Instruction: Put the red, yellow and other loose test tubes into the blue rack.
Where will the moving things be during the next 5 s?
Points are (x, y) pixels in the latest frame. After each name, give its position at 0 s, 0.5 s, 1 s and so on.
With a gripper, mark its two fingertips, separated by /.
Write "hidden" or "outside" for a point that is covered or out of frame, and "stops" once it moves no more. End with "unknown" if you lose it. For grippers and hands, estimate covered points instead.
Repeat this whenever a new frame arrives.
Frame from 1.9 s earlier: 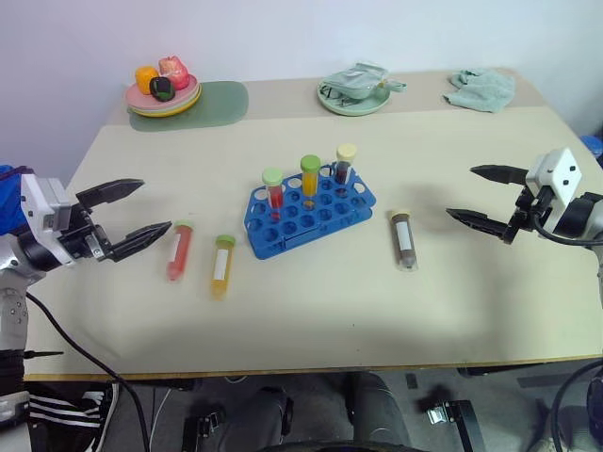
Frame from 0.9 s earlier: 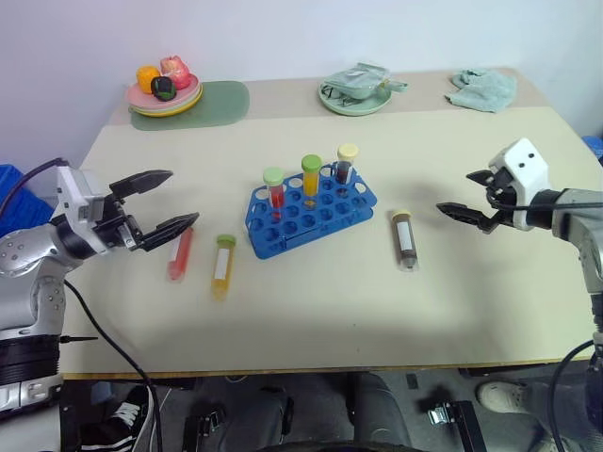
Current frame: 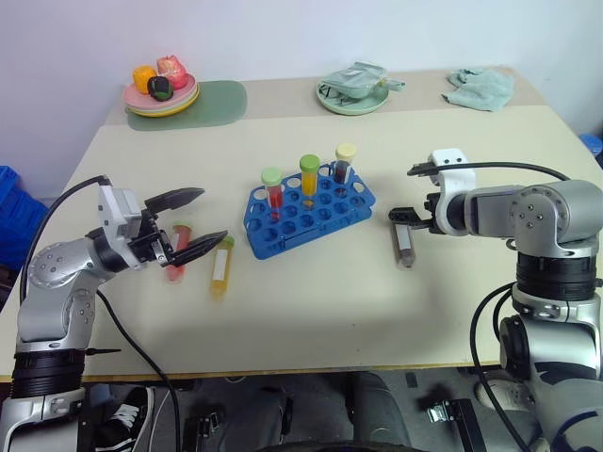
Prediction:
dark brown test tube with cream cap: (404, 240) (404, 240) (416, 205) (427, 171) (401, 152) (356, 159) (342, 164) (337, 170) (337, 174) (335, 179) (338, 192)
yellow test tube with green cap: (222, 266) (222, 266) (220, 267) (218, 268) (216, 269) (213, 270) (209, 272) (206, 273) stops
red test tube with light green cap: (179, 250) (179, 250) (177, 252) (175, 253) (173, 254) (169, 256) (165, 258) (161, 261) stops
left gripper: (204, 190)/(228, 232) (203, 190)/(227, 232) (201, 187)/(226, 229) (200, 184)/(225, 226) (195, 180)/(221, 222) (191, 175)/(217, 217) (188, 174)/(215, 216) (185, 174)/(212, 216) (183, 176)/(208, 218) (181, 175)/(207, 216) (179, 180)/(205, 220)
right gripper: (407, 220)/(389, 216) (405, 237)/(381, 234) (420, 203)/(397, 202) (434, 168)/(413, 170) (411, 147)/(388, 152) (366, 151)/(343, 156) (353, 156)/(331, 162) (347, 162)/(327, 167) (348, 165)/(328, 170) (346, 166)/(323, 175) (363, 165)/(325, 187)

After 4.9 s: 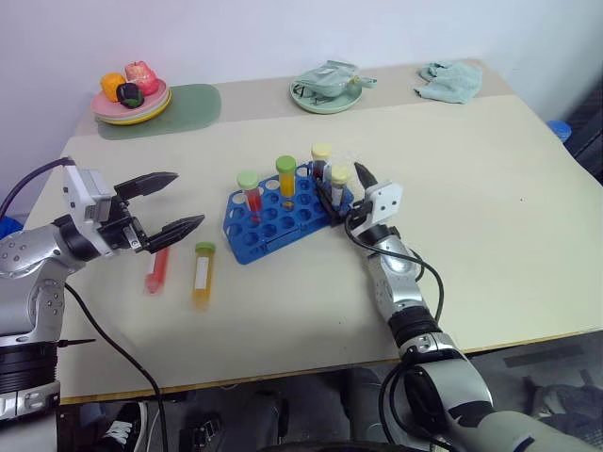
dark brown test tube with cream cap: (337, 192) (341, 192) (349, 193) (356, 194) stops
yellow test tube with green cap: (204, 274) (205, 273) (212, 271) (217, 269) (217, 269) (218, 268) (220, 267) (210, 247) (200, 226) (206, 195) (277, 179)
red test tube with light green cap: (158, 263) (161, 261) (168, 257) (173, 254) hidden hidden hidden hidden hidden (177, 252) (177, 252)
left gripper: (179, 175)/(205, 216) (179, 198)/(204, 236) (192, 235)/(210, 247) (212, 266)/(223, 257) (218, 271)/(230, 263) (222, 273)/(234, 266) (223, 267)/(236, 263) (208, 242)/(223, 240) (194, 216)/(211, 216) (193, 182)/(216, 185) (269, 164)/(290, 175)
right gripper: (355, 162)/(316, 181) (396, 178)/(363, 211) (393, 189)/(381, 238) (387, 200)/(393, 261) (385, 205)/(392, 266) (379, 209)/(386, 270) (371, 212)/(377, 272) (373, 213)/(375, 271) (375, 213)/(374, 271) (378, 214)/(372, 269) (382, 209)/(374, 263)

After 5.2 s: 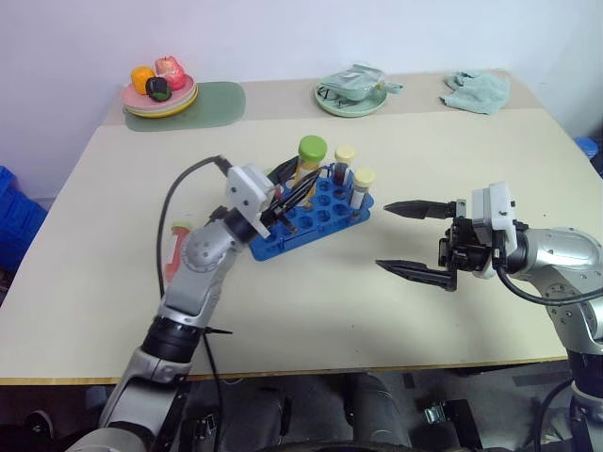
yellow test tube with green cap: (306, 172) (315, 185) (276, 173) (308, 187) (336, 191) (332, 193) (331, 197) (325, 205) (327, 206) (324, 206) (322, 206)
left gripper: (300, 156)/(320, 170) (312, 170)/(331, 183) (268, 157)/(287, 167) (308, 172)/(321, 186) (336, 175)/(352, 188) (331, 179)/(347, 192) (326, 181)/(347, 195) (316, 171)/(347, 202) (274, 146)/(300, 195) (163, 167)/(204, 185) (158, 210)/(190, 219)
right gripper: (383, 207)/(375, 261) (392, 206)/(383, 260) (392, 203)/(382, 258) (392, 200)/(381, 253) (393, 199)/(381, 251) (394, 197)/(381, 250) (394, 196)/(381, 249) (395, 191)/(382, 245) (393, 187)/(380, 240) (396, 188)/(385, 241) (391, 184)/(381, 238)

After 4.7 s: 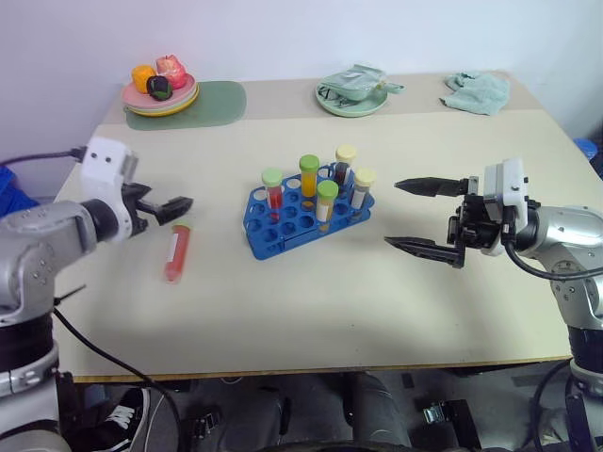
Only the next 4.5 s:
red test tube with light green cap: (177, 252) (173, 254) (172, 254) (173, 213) (221, 169) (266, 175) (287, 204) (292, 213) (288, 217) (285, 225)
left gripper: (152, 188)/(192, 201) (162, 224)/(189, 231) (171, 246)/(188, 250) (169, 208)/(186, 212) (213, 163)/(233, 172) (259, 167)/(278, 180) (283, 195)/(298, 211) (288, 206)/(303, 220) (281, 202)/(302, 222) (268, 192)/(293, 227)
right gripper: (394, 185)/(383, 238) (390, 183)/(379, 237) (387, 183)/(377, 236) (388, 183)/(377, 236) (390, 181)/(377, 232) (396, 179)/(383, 229) (405, 178)/(391, 229) (409, 179)/(394, 230) (409, 176)/(393, 227) (407, 174)/(392, 224)

